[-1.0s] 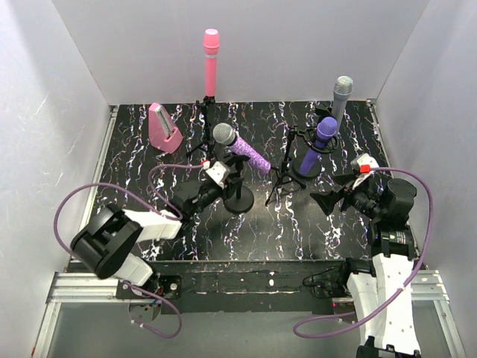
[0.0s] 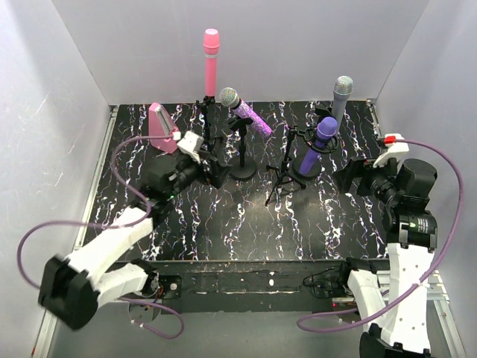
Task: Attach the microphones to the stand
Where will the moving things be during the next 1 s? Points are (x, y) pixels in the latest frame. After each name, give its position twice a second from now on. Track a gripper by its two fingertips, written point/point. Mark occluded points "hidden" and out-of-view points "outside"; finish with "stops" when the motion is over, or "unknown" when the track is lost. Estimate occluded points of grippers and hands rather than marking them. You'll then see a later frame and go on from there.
robot's left gripper: (209, 153)/(232, 165) (174, 157)/(201, 161) (156, 164)/(185, 167)
robot's right gripper: (335, 173)/(361, 170) (357, 174)/(390, 178) (359, 179)/(392, 183)

